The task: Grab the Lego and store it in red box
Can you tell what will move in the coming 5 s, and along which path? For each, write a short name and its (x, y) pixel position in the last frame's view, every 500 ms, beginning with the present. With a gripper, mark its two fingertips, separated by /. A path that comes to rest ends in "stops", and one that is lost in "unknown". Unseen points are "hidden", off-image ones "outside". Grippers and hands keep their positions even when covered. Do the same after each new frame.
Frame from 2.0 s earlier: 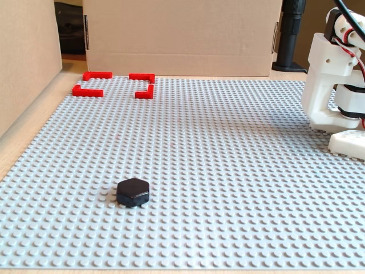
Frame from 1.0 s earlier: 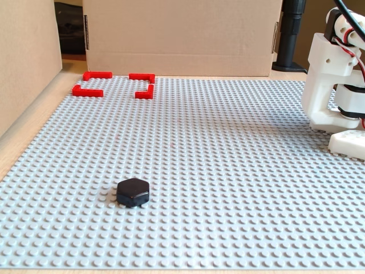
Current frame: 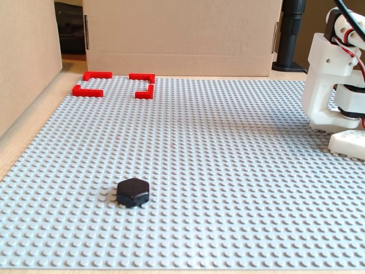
white robot gripper: outside outside outside outside outside outside (172, 62)/(159, 55) (152, 102)/(134, 87) (145, 147)/(121, 126) (139, 191)/(108, 164) (149, 212)/(114, 181)

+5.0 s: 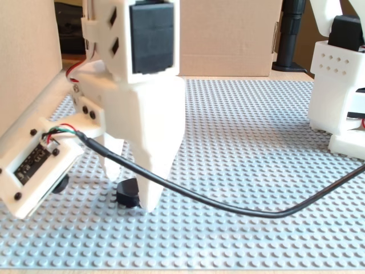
black hexagonal Lego piece: (133, 192) (139, 200) (143, 179) (138, 88) hidden hidden hidden hidden hidden hidden (137, 79)
white robot gripper: (149, 211)/(113, 180) (148, 217)/(123, 191) (151, 196)/(129, 174) (145, 102)/(120, 86) outside outside outside outside outside outside (128, 82)/(140, 76)

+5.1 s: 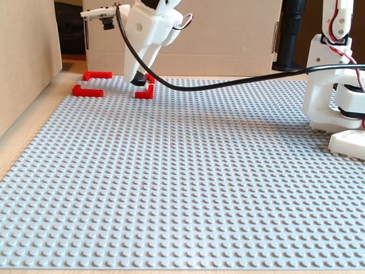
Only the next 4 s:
black hexagonal Lego piece: (137, 79) (135, 86) stops
white robot gripper: (128, 82)/(140, 76) (128, 82)/(142, 75) (127, 25)/(135, 23) outside outside outside outside outside outside

